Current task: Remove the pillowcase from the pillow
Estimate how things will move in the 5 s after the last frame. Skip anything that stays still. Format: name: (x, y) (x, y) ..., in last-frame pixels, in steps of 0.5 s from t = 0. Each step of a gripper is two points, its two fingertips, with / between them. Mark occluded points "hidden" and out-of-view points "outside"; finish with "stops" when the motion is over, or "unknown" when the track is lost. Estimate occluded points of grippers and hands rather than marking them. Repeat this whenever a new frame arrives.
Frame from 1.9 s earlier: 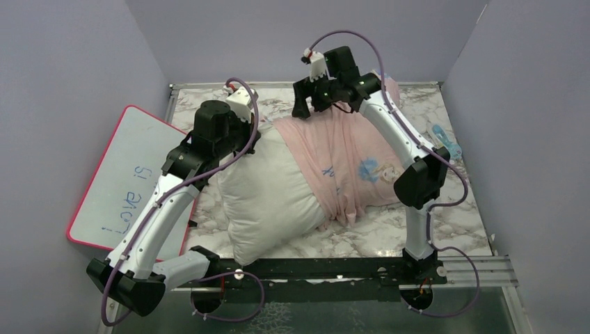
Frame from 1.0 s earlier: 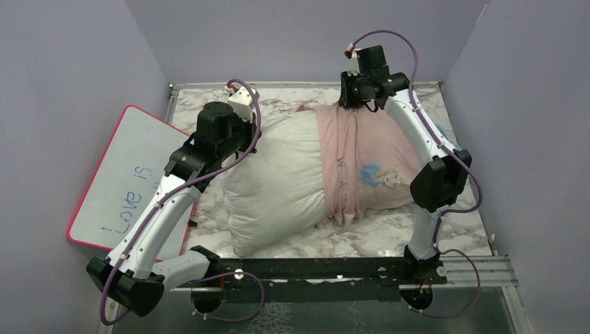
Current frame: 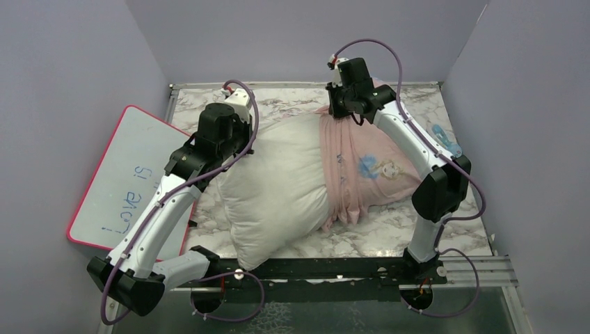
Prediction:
white pillow: (312, 175) (304, 166) (300, 161) (300, 161) (301, 160) (301, 158) stops
pink printed pillowcase: (371, 161) (361, 152) (356, 148) (358, 149) (358, 149) (358, 149) (357, 149) (356, 149) (353, 146) stops
robot's left gripper: (252, 134)/(252, 134) (241, 111)/(252, 112) (224, 95)/(252, 93) (273, 180)/(296, 183) (295, 223)/(320, 231) (285, 216)/(307, 211) (286, 195)/(287, 194) (284, 197)/(284, 197) (282, 197)/(282, 197) stops
robot's right gripper: (332, 111)/(333, 111) (341, 123)/(363, 119) (354, 174)/(376, 178) (351, 199)/(370, 205) (337, 199)/(350, 204) (338, 194)/(347, 197) (341, 193)/(352, 196) (351, 186)/(369, 194) (366, 172)/(366, 172) (367, 174)/(373, 176) (338, 192)/(347, 195)

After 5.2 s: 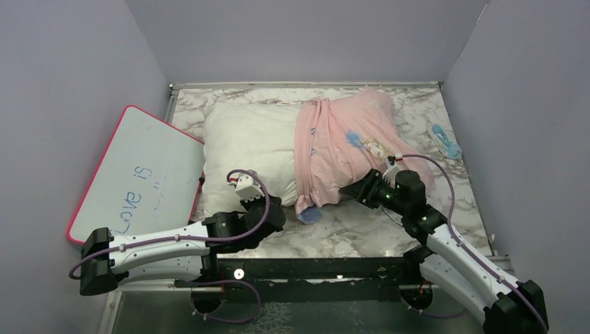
pink printed pillowcase: (353, 148) (353, 146) (351, 149) (355, 150) (355, 150) (355, 147) (355, 150) (355, 149) (359, 148) (364, 148) (367, 148)
robot's right gripper: (341, 188)/(348, 192) (369, 173)/(369, 173) (371, 174)/(374, 175) (337, 195)/(350, 199) (341, 189)/(341, 190) (365, 177)/(365, 177) (343, 193)/(356, 196) (336, 193)/(340, 195) (369, 177)/(369, 177) (339, 192)/(350, 195) (317, 199)/(327, 201)

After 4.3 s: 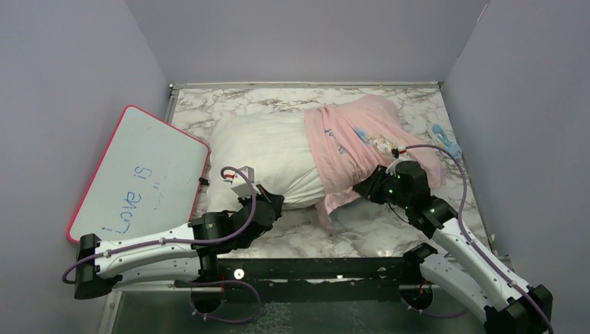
white pillow: (300, 156) (299, 155) (299, 155) (299, 154) (296, 158) (294, 160) (294, 169) (293, 179) (293, 185) (292, 189) (291, 192)
pink printed pillowcase: (363, 149) (366, 148) (369, 148) (371, 149) (365, 155) (371, 161) (368, 164) (365, 168) (364, 170) stops
robot's left gripper: (281, 196)/(281, 196) (282, 198)/(282, 198) (281, 196)/(281, 196) (267, 186)/(267, 186) (271, 193)/(271, 193) (264, 176)/(288, 176) (260, 112)/(289, 113) (286, 128)/(306, 132) (287, 144)/(287, 144) stops
robot's right gripper: (354, 186)/(358, 187) (326, 198)/(336, 200) (333, 188)/(333, 188) (357, 183)/(359, 183) (351, 171)/(372, 170) (330, 138)/(354, 137) (328, 184)/(339, 186) (329, 177)/(341, 179) (329, 164)/(348, 166) (337, 117)/(365, 117) (333, 106)/(360, 105)

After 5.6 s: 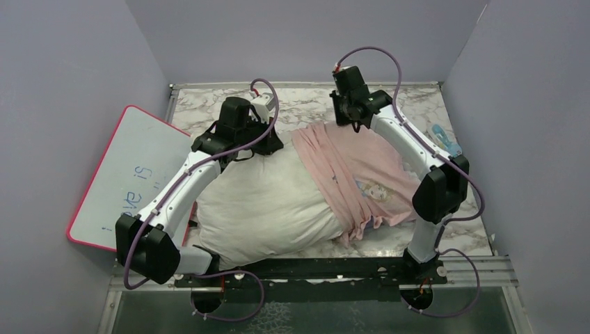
pink printed pillowcase: (358, 178) (360, 170) (360, 172) (358, 177) (362, 176) (359, 178) (357, 181) (361, 178) (362, 179) (365, 182) (371, 180)
robot's right gripper: (340, 118)/(343, 118) (389, 103)/(389, 103) (335, 97)/(360, 95) (357, 114)/(357, 114) (390, 106)/(391, 106) (356, 95)/(378, 95) (340, 125)/(341, 124) (370, 114)/(373, 114) (340, 107)/(360, 104) (344, 128)/(345, 128) (355, 115)/(372, 116)

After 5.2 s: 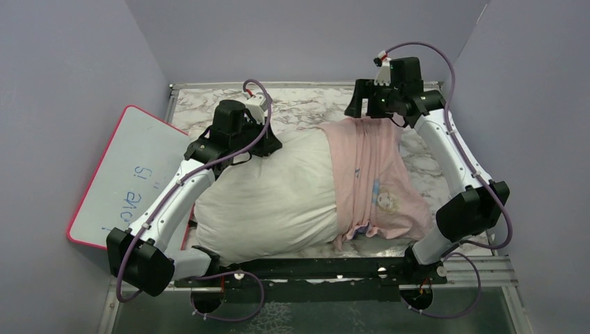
pink printed pillowcase: (374, 180) (375, 183) (377, 183) (375, 180) (372, 177) (370, 175) (370, 173) (369, 171) (370, 167) (376, 161) (378, 157)
robot's left gripper: (281, 144)/(281, 144) (281, 144)/(281, 144) (280, 144)/(280, 144) (276, 142)/(283, 143) (281, 118)/(304, 127) (291, 154)/(315, 167) (302, 164)/(302, 164) stops
robot's right gripper: (344, 113)/(365, 113) (339, 131)/(340, 131) (345, 122)/(367, 119) (381, 151)/(411, 156) (352, 162)/(376, 168) (352, 159)/(376, 164) (375, 138)/(402, 146) (375, 152)/(389, 166) (402, 137)/(402, 137) (425, 136)/(425, 136) (406, 123)/(408, 124)

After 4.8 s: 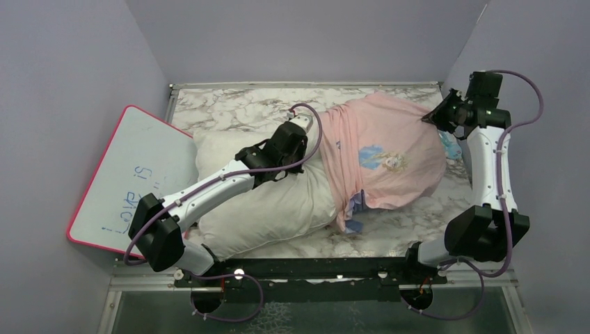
pink printed pillowcase: (381, 155) (375, 161) (374, 161) (379, 157) (380, 154) (373, 156) (367, 159) (369, 160) (372, 163) stops
robot's left gripper: (301, 163)/(301, 163) (304, 163)/(304, 163) (306, 163)/(306, 163) (303, 163)/(303, 163) (295, 160)/(295, 160) (294, 160)/(294, 160) (295, 160)/(295, 160) (295, 161)/(295, 161) (296, 159)/(296, 159) (287, 158)/(307, 164) (306, 204)/(327, 216)
robot's right gripper: (424, 118)/(425, 119) (387, 138)/(395, 146) (378, 147)/(383, 150) (424, 125)/(424, 125) (429, 119)/(429, 119) (404, 120)/(406, 122) (366, 139)/(374, 144) (420, 132)/(420, 132) (411, 126)/(427, 140) (399, 170)/(414, 190) (387, 193)/(397, 208)

